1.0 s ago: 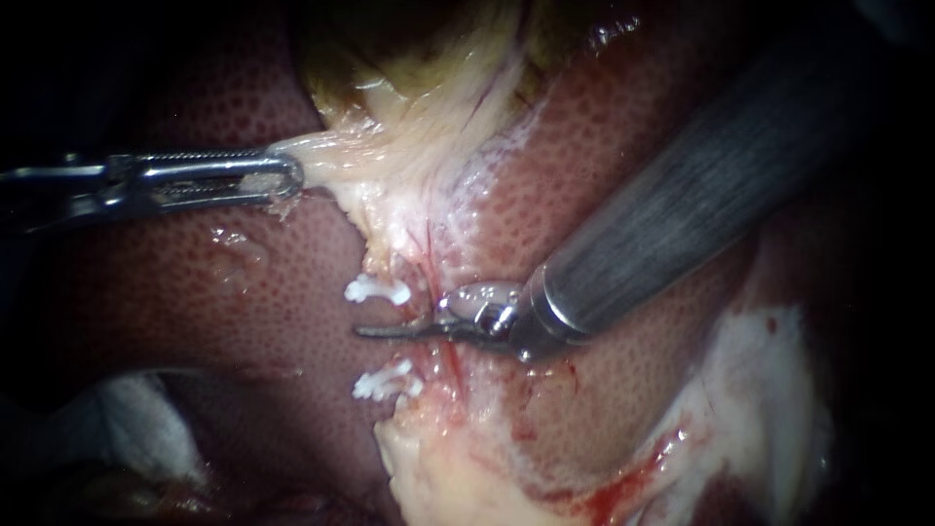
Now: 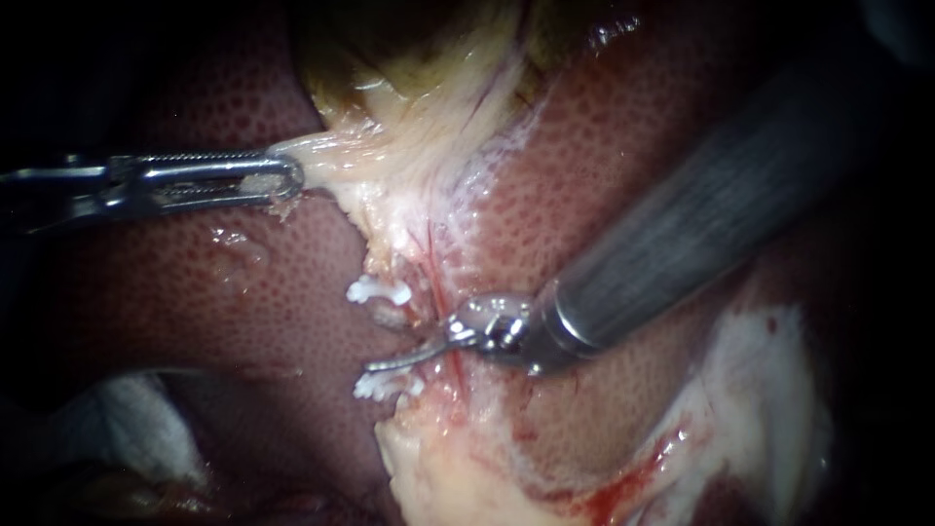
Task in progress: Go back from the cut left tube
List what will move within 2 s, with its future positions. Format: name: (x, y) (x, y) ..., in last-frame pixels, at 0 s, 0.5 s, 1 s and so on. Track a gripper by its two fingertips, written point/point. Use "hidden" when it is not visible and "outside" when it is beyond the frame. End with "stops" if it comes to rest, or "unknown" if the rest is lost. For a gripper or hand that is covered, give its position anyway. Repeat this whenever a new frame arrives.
yellow-green gallbladder: (412, 91) (412, 91) (412, 91) (424, 93) (442, 94)
left gripper: (297, 164)/(301, 181) (297, 164)/(301, 181) (298, 164)/(302, 181) (351, 198)/(355, 214) (422, 215)/(425, 230)
right gripper: (367, 365)/(368, 370) (472, 311)/(481, 359) (555, 264)/(565, 333) (579, 256)/(589, 327) (581, 258)/(592, 328)

